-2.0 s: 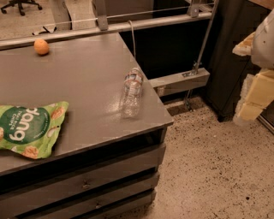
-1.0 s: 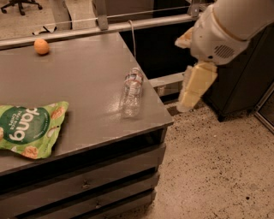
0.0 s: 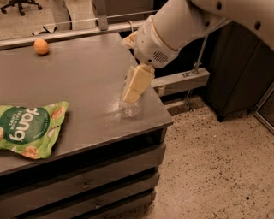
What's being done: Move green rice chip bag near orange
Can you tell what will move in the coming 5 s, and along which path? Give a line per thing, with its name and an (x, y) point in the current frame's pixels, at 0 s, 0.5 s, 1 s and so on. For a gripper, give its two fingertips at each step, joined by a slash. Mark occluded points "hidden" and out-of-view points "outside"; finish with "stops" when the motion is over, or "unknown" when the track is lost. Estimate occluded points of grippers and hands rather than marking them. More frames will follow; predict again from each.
green rice chip bag: (27, 128) (27, 128) (27, 128) (27, 128) (27, 128) (27, 128) (27, 128) (27, 128) (25, 127) (27, 117) (33, 103)
robot gripper with yellow fingers: (123, 106)/(122, 43) (104, 107)/(104, 48) (83, 108)/(82, 54) (62, 108)/(64, 59) (49, 111)/(51, 65) (41, 116)/(42, 73) (37, 124)/(37, 83) (28, 124)/(29, 97) (23, 123)/(24, 105) (26, 112)/(28, 103) (36, 95)/(38, 90)

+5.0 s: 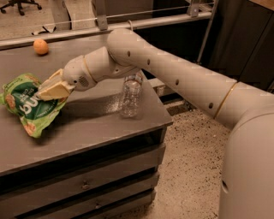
green rice chip bag: (33, 103) (52, 80) (59, 73) (69, 63) (84, 50) (91, 41) (91, 36) (83, 40) (78, 41) (75, 42) (72, 44)
robot gripper with yellow fingers: (36, 95)/(38, 90) (55, 71)/(57, 66) (62, 63)/(64, 59) (71, 54)/(73, 50) (86, 42)/(87, 39) (93, 34)/(95, 31) (93, 30)/(95, 27) (83, 34)/(85, 31) (78, 34)/(80, 31) (75, 35)/(77, 32) (73, 36)/(75, 33)

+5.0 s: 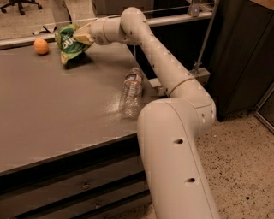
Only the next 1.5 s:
robot gripper with yellow fingers: (73, 36)/(75, 33) (69, 48)/(80, 26) (72, 52)/(89, 19) (75, 53)/(94, 16)

